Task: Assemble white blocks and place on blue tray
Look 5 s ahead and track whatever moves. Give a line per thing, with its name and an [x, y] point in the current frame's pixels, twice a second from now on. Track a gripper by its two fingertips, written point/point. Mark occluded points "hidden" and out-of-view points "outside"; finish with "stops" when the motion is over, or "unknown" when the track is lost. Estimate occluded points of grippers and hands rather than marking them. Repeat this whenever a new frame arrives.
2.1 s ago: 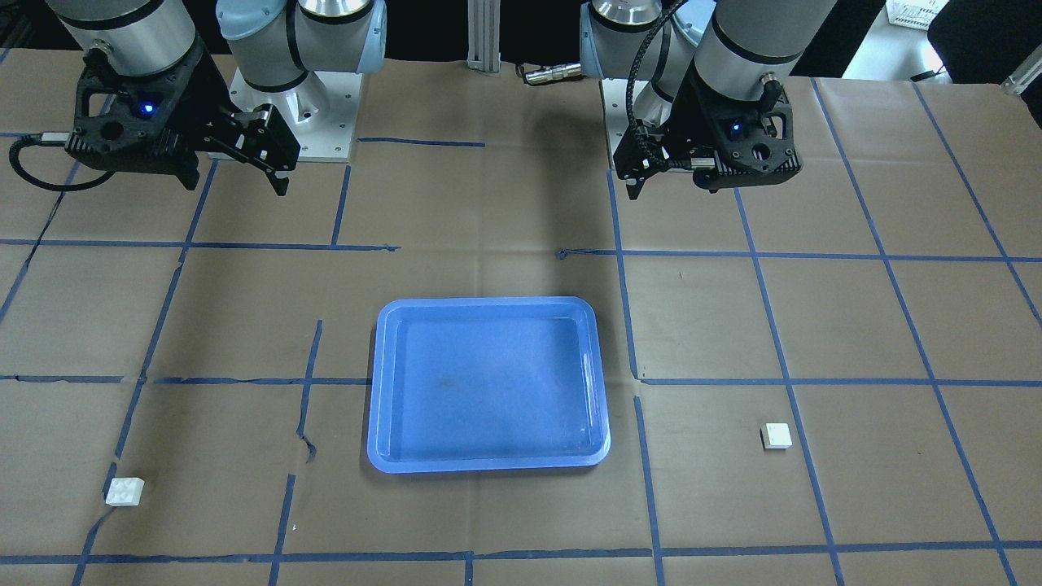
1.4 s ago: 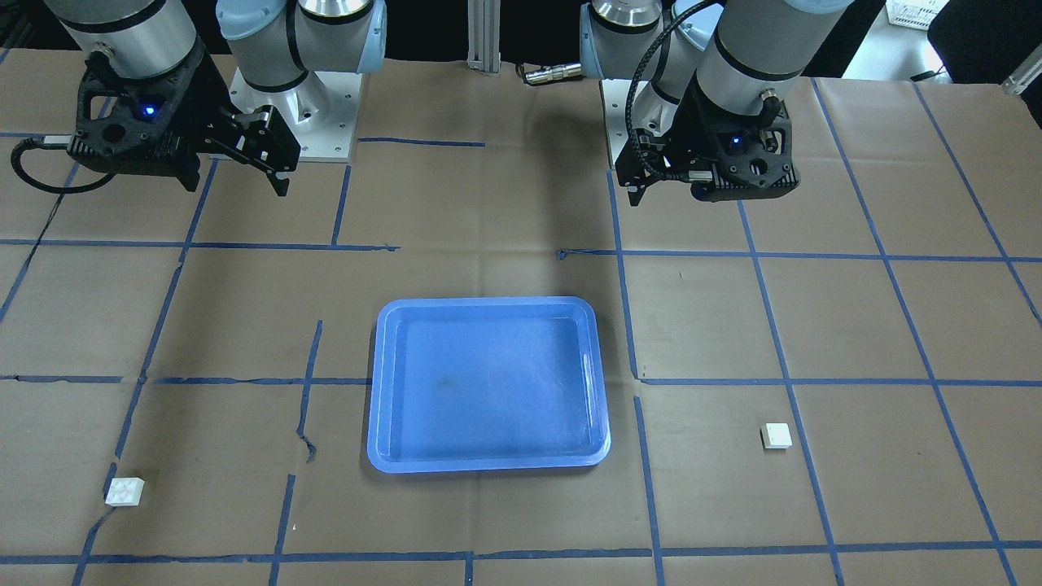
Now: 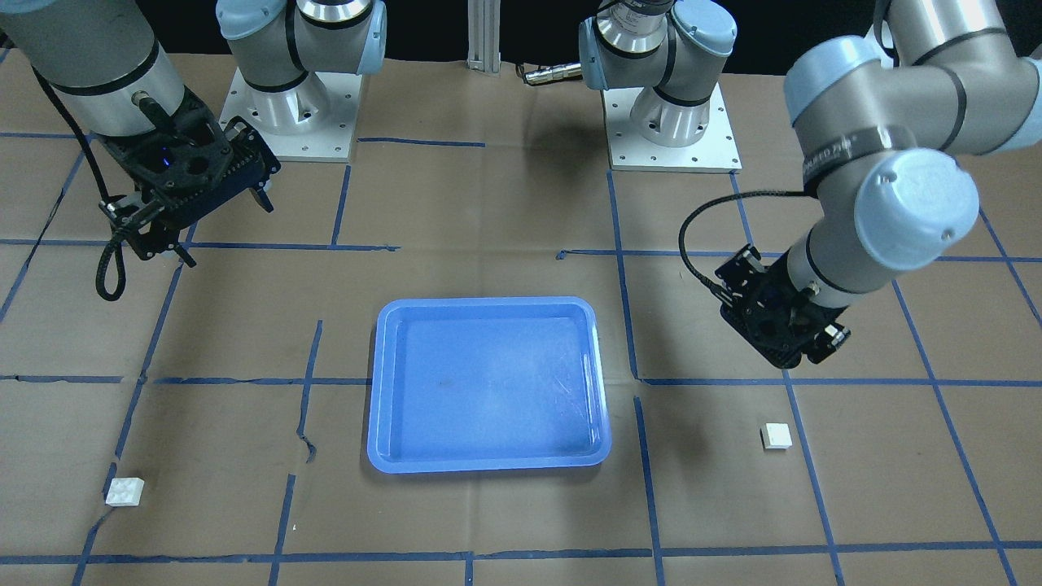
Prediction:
white block: [777, 436] [777, 436] [777, 436] [777, 436] [777, 436] [759, 430] [728, 420] [696, 409] [595, 387] [526, 375] [514, 376]
robot's left gripper: [780, 354]/[730, 305] [786, 431]/[753, 372] [788, 453]/[766, 393] [786, 461]/[769, 403] [781, 458]/[768, 401] [777, 449]/[769, 411] [778, 439]/[774, 416] [698, 408]/[695, 384] [573, 373]/[571, 350] [509, 372]/[509, 351] [499, 374]/[499, 353]
robot's right gripper: [262, 214]/[193, 264] [172, 243]/[130, 312] [85, 282]/[62, 355] [32, 350]/[7, 428] [23, 404]/outside [55, 439]/[24, 515] [84, 458]/[57, 530] [121, 457]/[98, 525] [134, 452]/[112, 519] [131, 460]/[110, 521] [131, 468]/[113, 518]

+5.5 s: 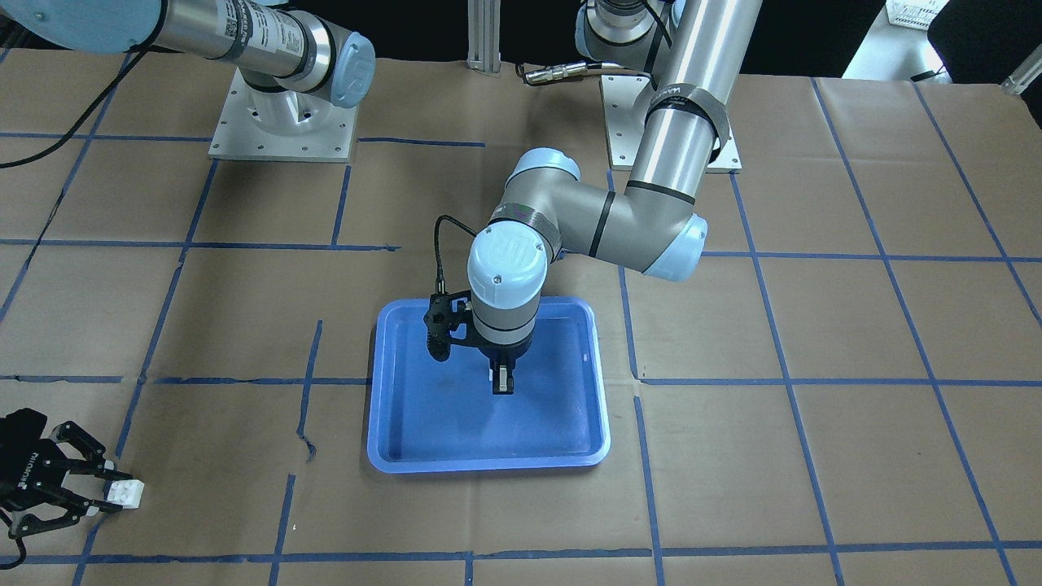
white block: [124, 492] [114, 484] [105, 476] [158, 431] [215, 385] [284, 351] [386, 364] [441, 372] [461, 374] [472, 374] [473, 374]
robot's left gripper: [500, 378]/[500, 357] [502, 379]/[502, 357] [502, 387]/[502, 348] [521, 378]/[517, 331] [580, 300]/[562, 248] [621, 246]/[568, 203] [648, 224]/[576, 212] [673, 224]/[600, 222] [704, 228]/[631, 226] [708, 212]/[636, 208] [721, 233]/[647, 230]
robot's right gripper: [129, 475]/[115, 513] [117, 481]/[106, 508] [108, 455]/[97, 483] [130, 388]/[121, 416] [218, 342]/[212, 368] [310, 341]/[306, 366] [397, 350]/[392, 373] [451, 364]/[446, 385] [466, 368]/[463, 389] [474, 363]/[471, 383] [475, 363]/[472, 383]

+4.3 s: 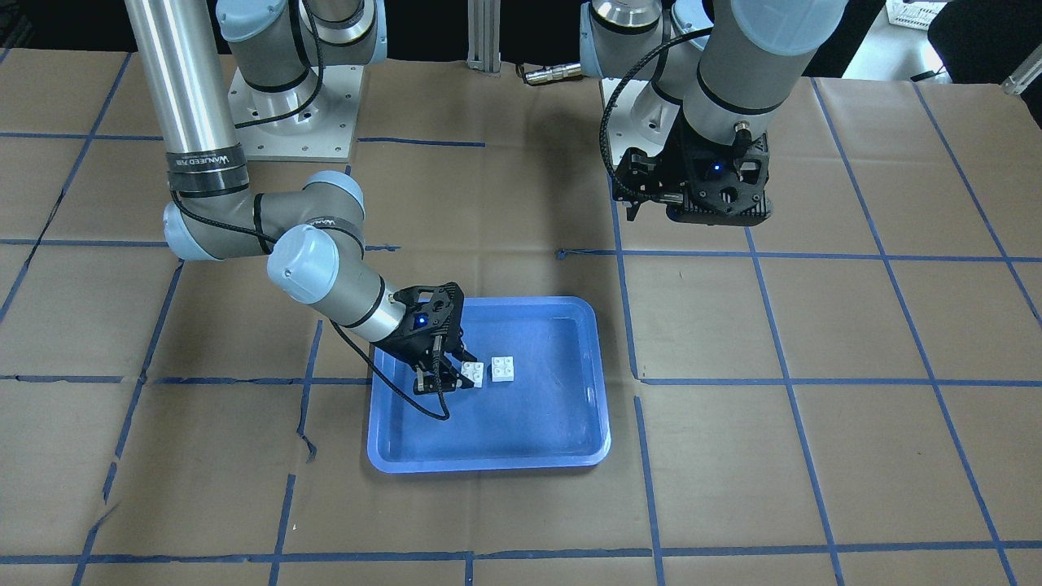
robot's left gripper: [705, 220]/[632, 216] [715, 221]/[642, 218] [728, 235]/[653, 233] [750, 236]/[674, 238] stops

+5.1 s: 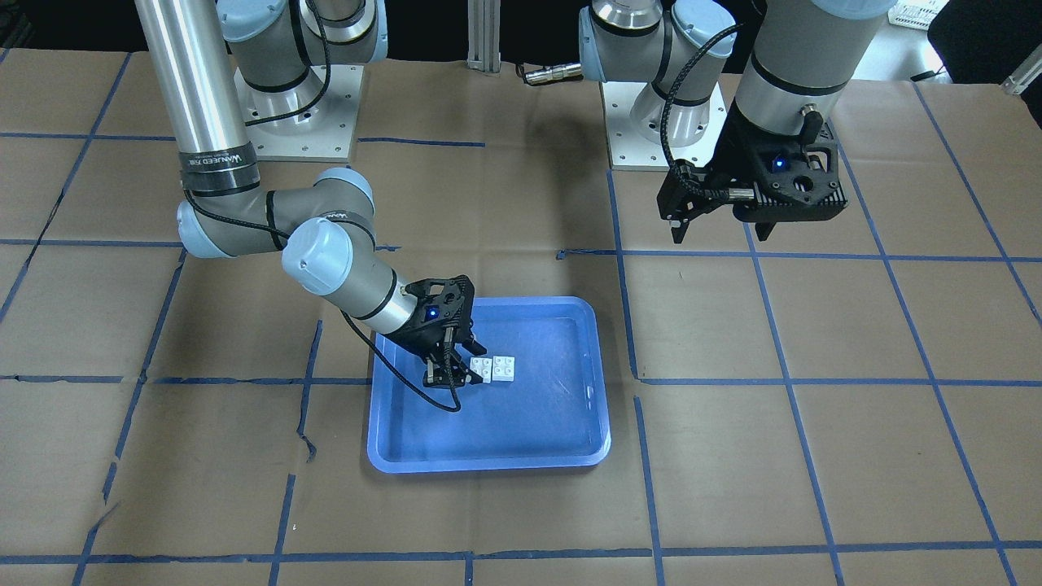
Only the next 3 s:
robot's right gripper: [483, 353]/[479, 380] [481, 344]/[475, 386] [471, 323]/[461, 377] [413, 279]/[389, 336] [339, 265]/[280, 307] [279, 238]/[199, 243] [274, 212]/[195, 201]

